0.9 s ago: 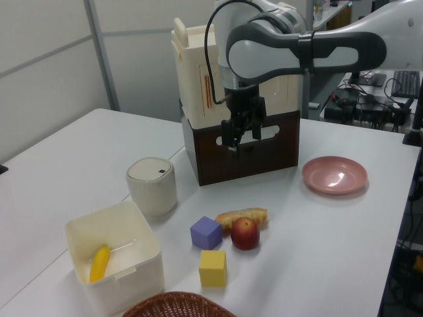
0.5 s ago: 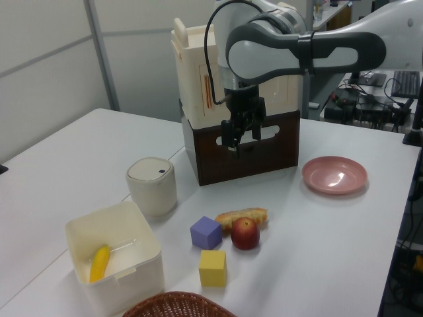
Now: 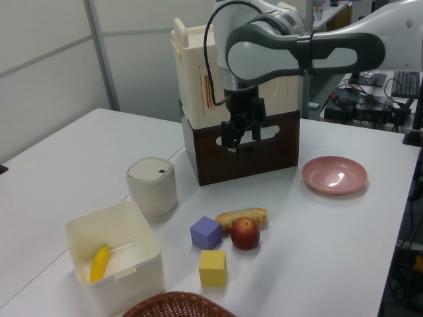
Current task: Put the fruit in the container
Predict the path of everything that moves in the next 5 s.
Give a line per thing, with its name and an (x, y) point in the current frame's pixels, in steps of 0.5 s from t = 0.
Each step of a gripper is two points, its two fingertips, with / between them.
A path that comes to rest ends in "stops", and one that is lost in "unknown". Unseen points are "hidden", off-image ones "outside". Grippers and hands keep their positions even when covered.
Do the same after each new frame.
red apple: (245, 234) (245, 234) (245, 234) (245, 234) (245, 233) (235, 226) (203, 199) (147, 199) (118, 220) (125, 253) (119, 251)
gripper: (256, 140)/(237, 158) (254, 159)/(236, 177) (251, 196)/(235, 216) (252, 211)/(237, 232) (257, 226)/(244, 246) (252, 223)/(240, 242) (217, 195)/(204, 214) (161, 191)/(146, 211) (127, 214)/(110, 235) (128, 213)/(108, 237) (154, 192)/(134, 214)

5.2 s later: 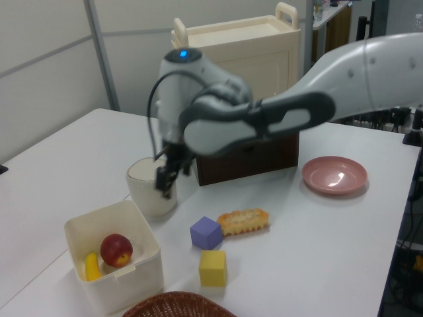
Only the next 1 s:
gripper: (181, 177)/(162, 199) (251, 140)/(234, 159) (264, 134)/(246, 151)

